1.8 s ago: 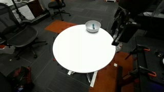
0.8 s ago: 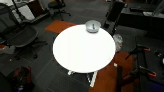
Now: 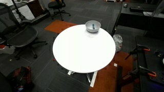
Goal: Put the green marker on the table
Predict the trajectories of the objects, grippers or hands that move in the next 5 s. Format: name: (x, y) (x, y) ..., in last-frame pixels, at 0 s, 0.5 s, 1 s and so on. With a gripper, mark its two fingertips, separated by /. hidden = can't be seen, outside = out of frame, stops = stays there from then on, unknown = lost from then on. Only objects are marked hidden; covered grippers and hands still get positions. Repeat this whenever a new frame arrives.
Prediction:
gripper: outside outside (103, 7)/(92, 7) (102, 14)/(92, 12) (101, 17)/(92, 16) (100, 21)/(91, 20) (100, 21)/(91, 21) (99, 22)/(92, 22) (98, 24)/(91, 24) (98, 26)/(90, 26) (96, 27)/(91, 27)

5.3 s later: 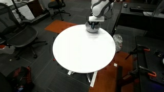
green marker: (93, 27) (93, 25) (92, 19) (92, 25) (92, 31) (92, 38) (91, 51) (89, 59) (87, 59) (82, 61) (86, 59)
gripper: (94, 27)/(92, 27) (93, 25)/(92, 25) (93, 18)/(91, 18) (94, 16)/(92, 16) (93, 24)/(91, 24) (91, 34)/(88, 35) (89, 47)/(87, 48) (88, 56)/(86, 57) (86, 55)/(83, 56) (88, 50)/(80, 54) (88, 47)/(78, 51)

